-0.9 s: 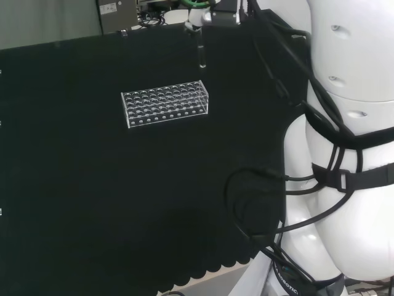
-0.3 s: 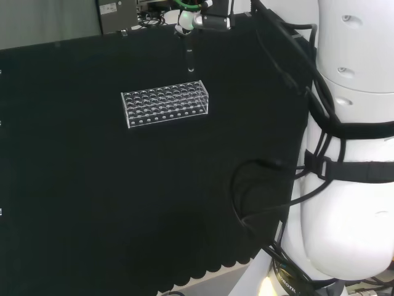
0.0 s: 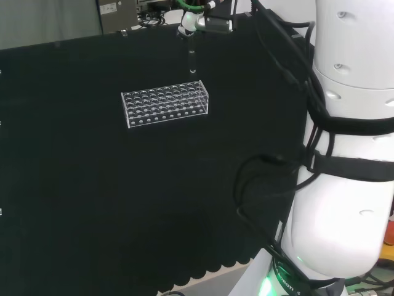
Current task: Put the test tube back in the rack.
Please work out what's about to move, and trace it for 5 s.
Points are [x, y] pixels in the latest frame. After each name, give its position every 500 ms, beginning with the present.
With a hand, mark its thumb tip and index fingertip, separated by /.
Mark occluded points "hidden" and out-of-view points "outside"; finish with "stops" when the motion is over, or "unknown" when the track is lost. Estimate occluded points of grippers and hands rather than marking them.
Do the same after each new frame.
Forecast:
clear test tube: [191, 54] [192, 58] [191, 64] [190, 70] [191, 74] [192, 76] [193, 77] [193, 78] [194, 80] [194, 82] [195, 84]
robot hand: [193, 36]/[186, 38] [194, 41]/[186, 43] [193, 47]/[186, 50] [192, 54]/[185, 57] [193, 57]/[186, 60] [193, 58]/[187, 62] [194, 60]/[188, 63] [194, 60]/[188, 63] [195, 63]/[189, 66] [196, 66]/[190, 69] [197, 68]/[190, 72]

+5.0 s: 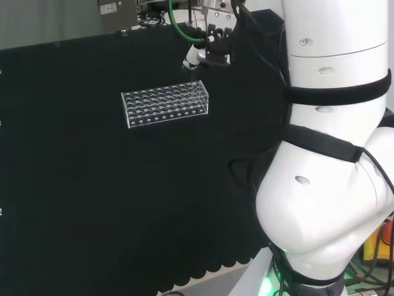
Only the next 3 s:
robot hand: [197, 68]/[190, 72] [198, 72]/[191, 76] [199, 76]/[192, 80] [197, 78]/[189, 83] [198, 75]/[184, 79] [199, 64]/[179, 67] [199, 50]/[178, 54]

